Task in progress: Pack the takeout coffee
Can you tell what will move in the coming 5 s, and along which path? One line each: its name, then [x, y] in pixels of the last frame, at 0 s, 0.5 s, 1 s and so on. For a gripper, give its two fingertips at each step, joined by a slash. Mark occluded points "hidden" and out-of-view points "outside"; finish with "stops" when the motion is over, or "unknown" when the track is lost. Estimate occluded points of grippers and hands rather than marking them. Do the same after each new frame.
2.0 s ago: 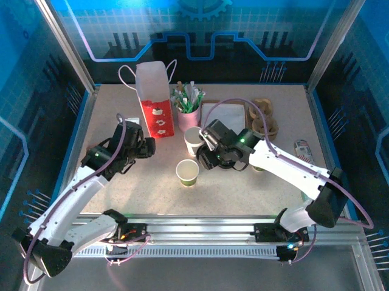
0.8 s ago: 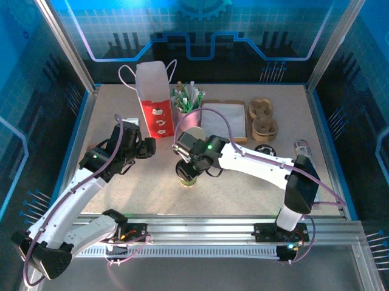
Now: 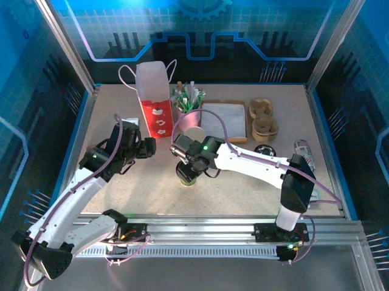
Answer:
black cup lid: [187, 170] [188, 170] [188, 170] [187, 170] [187, 170] [187, 170] [188, 170] [187, 170] [187, 170] [191, 169] [202, 167]
green paper cup: [188, 173] [188, 173] [188, 173] [188, 173] [188, 173] [188, 173] [188, 173] [187, 173] [188, 173] [191, 173] [201, 171]
robot's left gripper: [131, 143]/[151, 142] [131, 143]/[151, 143] [138, 145]/[155, 145] [158, 161]/[169, 159] [168, 171]/[175, 169] [171, 170]/[176, 169] [172, 171]/[178, 169] [159, 162]/[172, 157] [154, 158]/[166, 152] stops
robot's right gripper: [186, 175]/[196, 166] [187, 175]/[197, 166] [187, 176]/[197, 166] [187, 176]/[197, 166] [186, 176]/[196, 166] [186, 175]/[196, 166] [187, 175]/[196, 166] [186, 175]/[195, 166] [187, 175]/[196, 166] [191, 176]/[200, 166] [198, 172]/[208, 163]

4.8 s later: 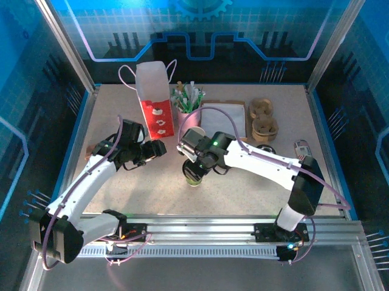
black cup lid: [194, 169] [213, 165] [242, 166] [256, 168] [261, 167] [261, 166] [260, 165] [259, 166] [261, 169] [263, 172] [263, 172]
green paper cup: [194, 173] [213, 169] [241, 170] [254, 173] [259, 171] [259, 170] [258, 169] [257, 170] [260, 172] [262, 175] [262, 175]
robot's left gripper: [152, 157]/[164, 151] [152, 156]/[164, 151] [156, 156]/[167, 151] [158, 156]/[169, 150] [159, 155]/[170, 150] [159, 155]/[170, 150] [159, 153]/[171, 148] [160, 152]/[171, 147] [160, 152]/[171, 147] [159, 152]/[171, 147] [156, 142]/[171, 137]
robot's right gripper: [194, 174]/[203, 165] [213, 171]/[223, 162] [239, 171]/[251, 165] [253, 171]/[266, 169] [257, 172]/[270, 171] [255, 170]/[271, 169] [255, 168]/[270, 167] [254, 168]/[268, 167] [256, 171]/[271, 170] [255, 170]/[273, 169] [257, 148]/[276, 146]

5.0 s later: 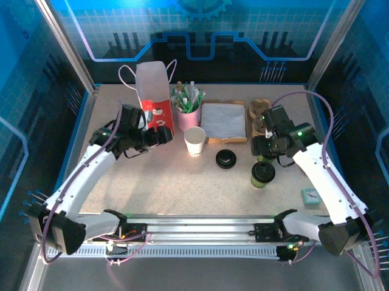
robot's left gripper: [156, 143]/[171, 137] [141, 139]/[162, 135] [138, 139]/[160, 135] stops
robot's right gripper: [257, 148]/[276, 147] [254, 126]/[269, 125] [250, 115]/[263, 114] [257, 117]/[269, 116] [258, 117]/[269, 117] [257, 119]/[268, 118] [257, 119]/[268, 118] [258, 118]/[268, 118] [259, 119]/[267, 119] [260, 119]/[265, 119] [261, 115]/[266, 115]

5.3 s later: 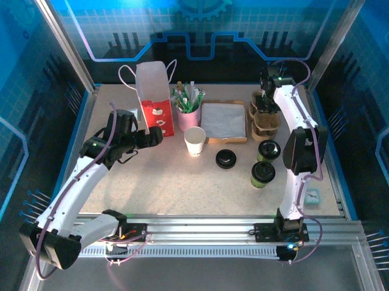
brown pulp cup carrier: [266, 111] [254, 117] [243, 123] [231, 129] [228, 132] [228, 133] [227, 130] [209, 126] [181, 122] [171, 122] [163, 123]
red paper gift bag: [154, 101] [154, 101] [154, 101] [154, 101] [154, 101] [154, 101] [155, 101] [148, 117] [150, 129] [153, 139] [157, 150]
robot's left gripper: [136, 137]/[158, 134] [133, 136]/[155, 133] [125, 128]/[148, 122] [109, 103]/[127, 91] [116, 88]/[130, 77] [120, 73]/[127, 68] [123, 76]/[123, 76] [118, 94]/[118, 94] [122, 119]/[122, 118] [129, 128]/[129, 128] [128, 141]/[128, 140]
robot's right gripper: [263, 112]/[268, 111] [252, 102]/[258, 101] [236, 119]/[243, 117] [230, 133]/[237, 130] [228, 135]/[235, 133] [227, 136]/[233, 134] [226, 134]/[233, 132] [209, 131]/[215, 127] [182, 129]/[189, 124] [172, 125]/[178, 120] [165, 128]/[171, 124]

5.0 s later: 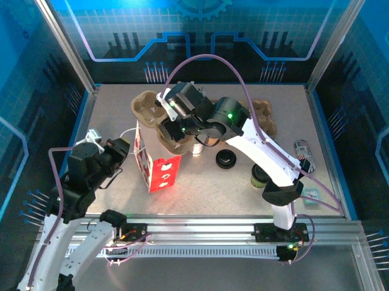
brown pulp cup carrier: [163, 123] [155, 126] [148, 127] [149, 130] [152, 136] [153, 137] [150, 138] [151, 143] [152, 148] [154, 156] [154, 156]
red paper gift bag: [157, 150] [155, 153] [154, 153] [153, 153] [154, 153] [153, 154] [152, 154] [152, 154] [151, 154] [147, 153] [147, 153]
robot's left gripper: [127, 141]/[128, 141] [125, 150]/[125, 150] [122, 152]/[122, 152] [120, 156]/[121, 156] [119, 157]/[120, 157] [119, 158]/[119, 157] [119, 157]/[119, 157] [120, 158]/[120, 157] [119, 158]/[120, 156] [105, 157]/[118, 147] [96, 128]/[121, 120]
robot's right gripper: [164, 129]/[170, 124] [155, 132]/[161, 128] [147, 131]/[153, 128] [149, 134]/[155, 131] [152, 140]/[158, 138] [154, 140]/[160, 138] [148, 141]/[154, 139] [148, 146]/[153, 143] [146, 146]/[156, 141] [160, 151]/[174, 141] [163, 160]/[177, 153]

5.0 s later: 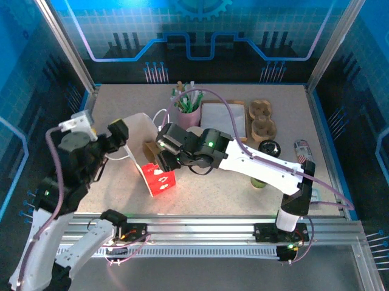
brown pulp cup carrier: [154, 156] [154, 156] [154, 156] [154, 156] [154, 156] [155, 156] [155, 156] [155, 156] [155, 156] [157, 157] [165, 159]
red paper gift bag: [147, 153] [147, 153] [147, 153] [147, 153] [147, 154] [149, 154] [149, 155] [149, 155] [149, 155] [151, 155] [158, 156]
robot's left gripper: [95, 130]/[120, 121] [115, 106]/[136, 106] [115, 114]/[130, 116] [118, 114]/[133, 117] [121, 115]/[131, 117] [125, 118]/[125, 118] [125, 125]/[126, 125] [115, 124]/[117, 123] [115, 126]/[117, 126] [112, 127]/[115, 127] [108, 130]/[121, 128]
robot's right gripper: [163, 161]/[177, 153] [167, 154]/[182, 148] [179, 158]/[193, 149] [178, 161]/[193, 152] [178, 163]/[192, 153] [177, 164]/[191, 154] [173, 161]/[190, 153] [166, 154]/[183, 151] [167, 153]/[177, 150] [170, 148]/[171, 147] [185, 142]/[185, 141]

